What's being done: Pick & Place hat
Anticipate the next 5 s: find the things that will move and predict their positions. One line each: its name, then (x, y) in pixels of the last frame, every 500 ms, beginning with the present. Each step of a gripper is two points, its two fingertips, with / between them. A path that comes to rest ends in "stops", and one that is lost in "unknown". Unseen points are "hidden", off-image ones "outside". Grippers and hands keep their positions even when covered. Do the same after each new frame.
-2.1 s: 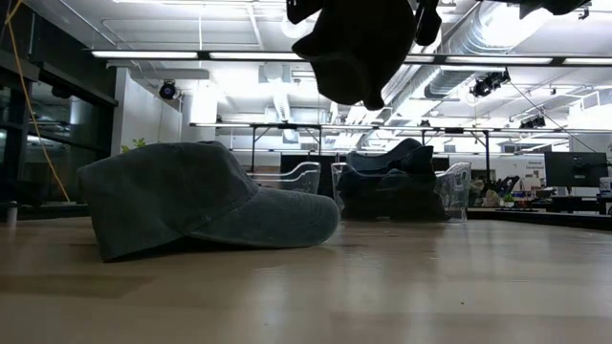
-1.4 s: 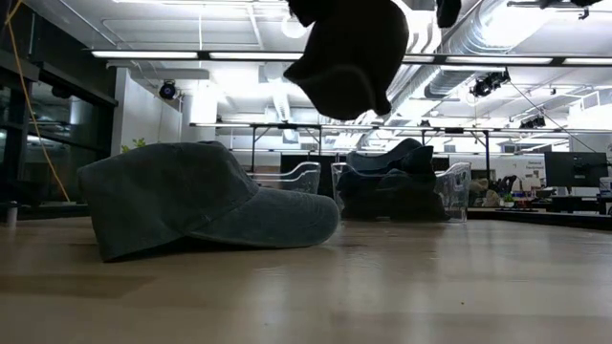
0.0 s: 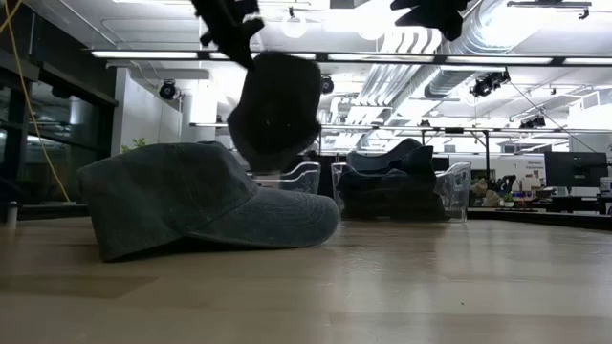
dark grey baseball cap: (275, 113) (272, 136) (269, 160) (265, 176) (264, 182) (260, 186) (255, 190) stops
robot's left gripper: (252, 70)/(252, 70) (243, 104)/(243, 104) (236, 130)/(237, 130) (232, 151)/(233, 151) (231, 168)/(232, 168) (232, 163)/(238, 159) (226, 134)/(237, 128) (215, 112)/(228, 101) (197, 128)/(215, 111) (165, 135)/(184, 116) (109, 138)/(119, 121)
robot's right gripper: (391, 10)/(393, 24) (387, 16)/(392, 31) (380, 34)/(386, 47) (355, 49)/(363, 63) (351, 53)/(360, 67) (352, 53)/(360, 68) (364, 74)/(372, 90) (370, 94)/(376, 116) (385, 121)/(393, 146) (357, 152)/(367, 181) (327, 169)/(341, 197)

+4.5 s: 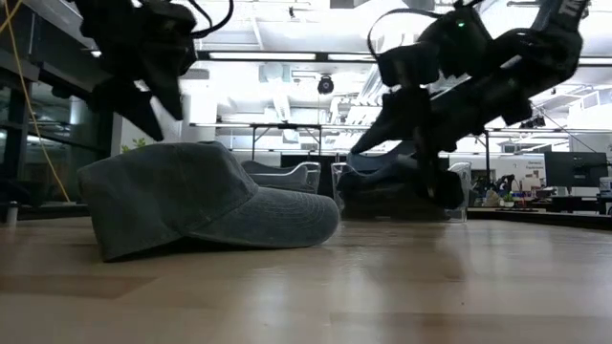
washed grey baseball cap: (198, 202) (198, 202) (198, 202) (157, 201) (135, 198) (141, 192) (147, 186) (193, 104) (249, 3) (262, 0) (249, 0)
robot's left gripper: (165, 135)/(184, 116) (109, 138)/(119, 121) (94, 128)/(101, 111) (98, 127)/(106, 110) (97, 127)/(104, 110) (97, 127)/(104, 110) (123, 101)/(129, 83) (182, 17)/(186, 7) outside outside outside/(253, 2)
robot's right gripper: (357, 152)/(367, 181) (327, 169)/(341, 197) (327, 173)/(342, 200) (313, 189)/(330, 217) (270, 169)/(285, 201) (267, 166)/(271, 177) (256, 138)/(256, 139) (274, 55)/(274, 55) outside outside outside

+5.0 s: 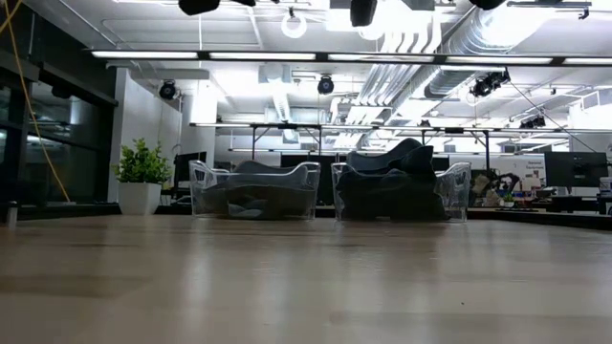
washed grey baseball cap: (249, 0) (270, 0) (277, 0) (277, 0) (277, 0) (278, 0) (276, 11) (278, 26) (273, 33) (268, 34) (274, 19)
robot's left gripper: outside/(253, 2) outside/(254, 1) outside/(253, 13) outside/(258, 13) outside/(262, 10) outside/(273, 2) outside outside outside outside/(267, 0) outside

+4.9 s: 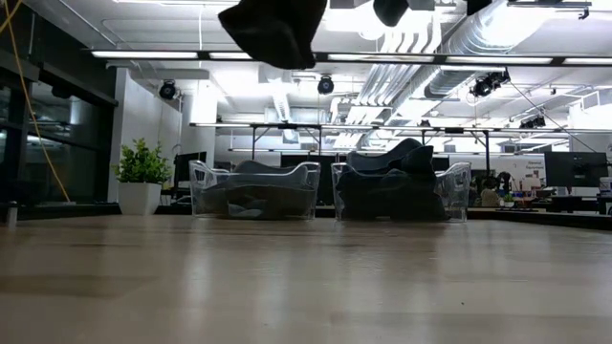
washed grey baseball cap: (274, 16) (275, 31) (263, 72) (256, 115) (255, 139) (255, 158) (257, 174) (258, 181) stops
robot's left gripper: outside outside (244, 41)/(245, 41) (245, 84)/(245, 83) (245, 110)/(245, 110) (243, 130)/(243, 130) (250, 157)/(250, 157) (249, 168)/(249, 168) (248, 169)/(252, 167) (248, 159)/(256, 154) (236, 135)/(245, 131)
robot's right gripper: outside outside outside outside outside/(349, 8) outside/(350, 12) outside/(350, 17) (349, 5)/(352, 23) (349, 6)/(352, 24) (349, 3)/(351, 22) (349, 0)/(351, 19)

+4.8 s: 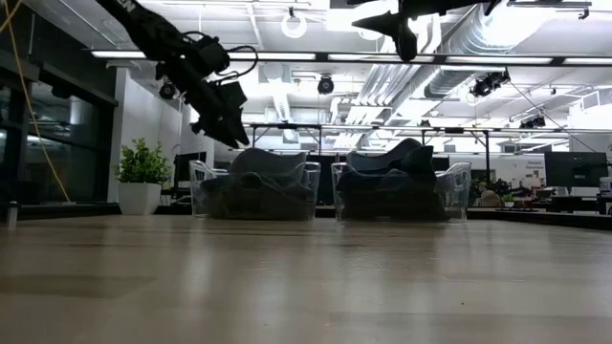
robot's left gripper: (239, 148)/(248, 144) (233, 110)/(240, 103) (237, 53)/(240, 44) (217, 29)/(219, 21) (180, 21)/(181, 11) (165, 52)/(165, 42) (164, 87)/(165, 78) (166, 101)/(166, 92) stops
robot's right gripper: (349, 3)/(351, 22) outside/(356, 14) outside/(388, 5) outside outside/(472, 12) (477, 3)/(470, 25) (477, 14)/(468, 36) (467, 41)/(464, 60) (464, 80)/(459, 96) (469, 115)/(464, 126) (469, 117)/(464, 127)

